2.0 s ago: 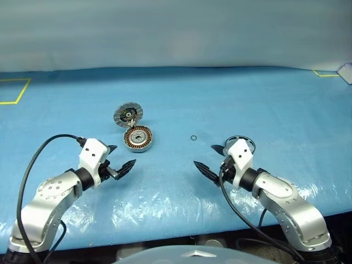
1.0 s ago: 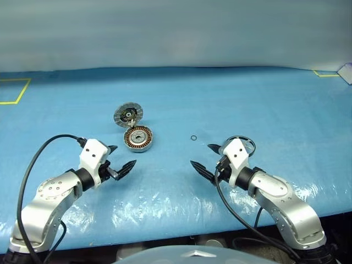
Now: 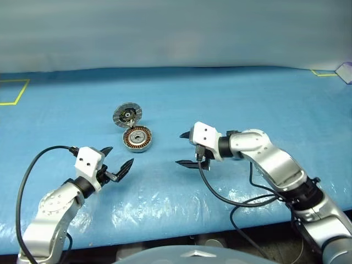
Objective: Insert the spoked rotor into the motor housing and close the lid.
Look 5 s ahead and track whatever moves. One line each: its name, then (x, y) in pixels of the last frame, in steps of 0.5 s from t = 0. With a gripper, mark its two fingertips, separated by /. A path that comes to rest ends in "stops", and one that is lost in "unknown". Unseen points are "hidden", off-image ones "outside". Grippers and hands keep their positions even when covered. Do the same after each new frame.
motor housing with copper coils: (137, 139) (136, 139) (135, 140) (135, 140) (137, 142) (149, 153) (148, 170) stops
round metal lid: (128, 115) (127, 115) (125, 116) (125, 116) (126, 119) (142, 129) (141, 145) (137, 147) stops
left gripper: (113, 147)/(134, 158) (116, 156)/(137, 168) (118, 164)/(141, 175) (118, 165)/(141, 176) (116, 165)/(139, 175) (104, 162)/(129, 173) (104, 163)/(127, 175) (106, 162)/(130, 174) (111, 160)/(133, 173) (116, 162)/(137, 176) (121, 164)/(141, 180)
right gripper: (179, 136)/(175, 162) (159, 131)/(158, 158) (142, 125)/(143, 155) (138, 130)/(143, 158) (141, 139)/(144, 151) (157, 149)/(158, 163) (155, 165)/(154, 182) (157, 158)/(151, 191) (168, 135)/(157, 156) (177, 138)/(168, 149) (185, 140)/(180, 142)

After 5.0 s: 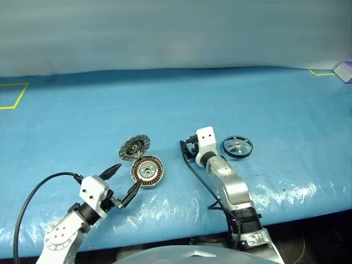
small black washer: hidden hidden (164, 152) (154, 160) (150, 165) (146, 169) stops
left gripper: (122, 164)/(141, 180) (122, 164)/(142, 182) (120, 167)/(140, 183) (122, 169)/(143, 186) (125, 172)/(145, 189) (128, 175)/(147, 193) stops
right gripper: (186, 140)/(180, 141) (186, 139)/(184, 142) (165, 148)/(161, 154) (154, 156)/(151, 162) (150, 160)/(147, 166) (146, 165)/(143, 170) (153, 162)/(140, 179) (151, 164)/(143, 174) (146, 168)/(145, 170) stops

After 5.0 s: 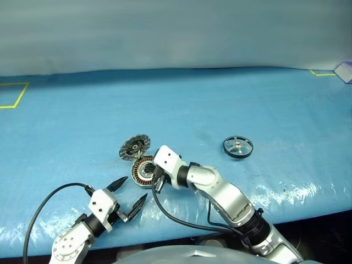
spoked rotor: (238, 147) (238, 147) (238, 147) (240, 147) (241, 148) (242, 148) (242, 150) (242, 151) (243, 152) (243, 152) (246, 153)
left gripper: (128, 177)/(147, 193) (128, 176)/(148, 192) (129, 175)/(149, 191) (132, 173)/(151, 190) (140, 170)/(159, 189) (143, 171)/(162, 190) (144, 171)/(163, 190) stops
right gripper: (145, 166)/(144, 169) (145, 166)/(144, 168) (153, 162)/(152, 164) (179, 151)/(178, 153) (224, 147)/(223, 149) (239, 145)/(238, 147) (239, 147)/(238, 149) (239, 150)/(237, 152) (241, 149)/(239, 155) (242, 149)/(240, 155) (244, 148)/(240, 160)

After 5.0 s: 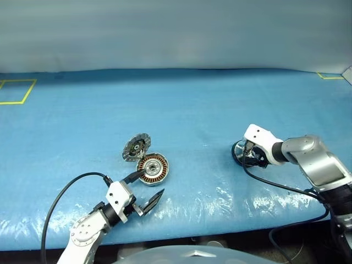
motor housing with copper coils: (152, 170) (152, 170) (147, 170) (140, 170) (137, 169) stops
round metal lid: (136, 147) (135, 148) (130, 149) (123, 151) (120, 146) (120, 147) (120, 147) (120, 147) (120, 147) (121, 147) (124, 148)
small black washer: (152, 168) (152, 168) (146, 168) (140, 168) (137, 168) hidden hidden hidden hidden hidden hidden
spoked rotor: (246, 153) (234, 146) (206, 143) (181, 150) (165, 153) (153, 156) (141, 158) (137, 162) (136, 164) (136, 166) (136, 169)
left gripper: (146, 170)/(164, 189) (146, 169)/(164, 188) (144, 165)/(163, 184) (142, 159)/(161, 179) (139, 160)/(159, 180) (130, 164)/(151, 182) (120, 168)/(143, 184) (119, 170)/(143, 185) (119, 173)/(144, 186) (119, 174)/(142, 189) (120, 175)/(142, 190)
right gripper: (244, 148)/(240, 160) (233, 140)/(230, 151) (206, 137)/(203, 150) (181, 143)/(178, 158) (165, 146)/(163, 162) (154, 148)/(152, 165) (143, 151)/(141, 167) (139, 155)/(138, 171) (139, 157)/(137, 174) (139, 159)/(137, 176) (137, 155)/(137, 186)

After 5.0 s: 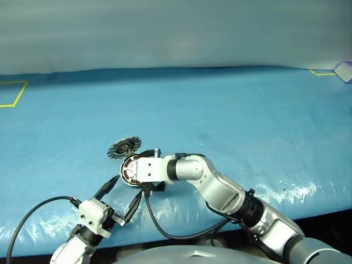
round metal lid: (124, 148) (126, 145) (127, 145) (127, 145) (127, 145) (127, 145) (127, 145) (128, 147) (131, 152) (136, 167) (139, 168)
left gripper: (120, 175)/(142, 190) (121, 174)/(144, 189) (122, 172)/(144, 188) (123, 171)/(144, 188) (131, 155)/(150, 182) (85, 98)/(105, 107) (96, 107)/(104, 111) (118, 123)/(120, 125) (140, 140)/(141, 142) (145, 157)/(146, 160) (145, 159)/(146, 161)
right gripper: (137, 155)/(137, 186) (138, 163)/(137, 171) (135, 163)/(134, 165) (135, 167)/(134, 169) (177, 144)/(175, 145) (182, 150)/(181, 152) (179, 161)/(178, 163) (174, 173)/(174, 175) (173, 178)/(173, 180) (174, 175)/(173, 177) (177, 157)/(176, 158)

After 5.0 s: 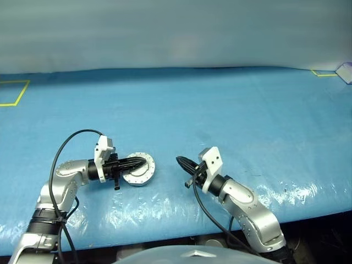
left gripper: (145, 159)/(146, 161) (132, 153)/(134, 156) (124, 162)/(126, 163) (122, 165)/(124, 166) (119, 165)/(121, 167) (119, 164)/(121, 165) (122, 163)/(124, 164) (121, 160)/(123, 161) (113, 155)/(115, 157) (121, 158)/(123, 159) (123, 164)/(125, 166)
right gripper: (177, 157)/(176, 158) (162, 142)/(150, 156) (144, 148)/(130, 171) (138, 154)/(128, 176) (136, 156)/(128, 175) stops

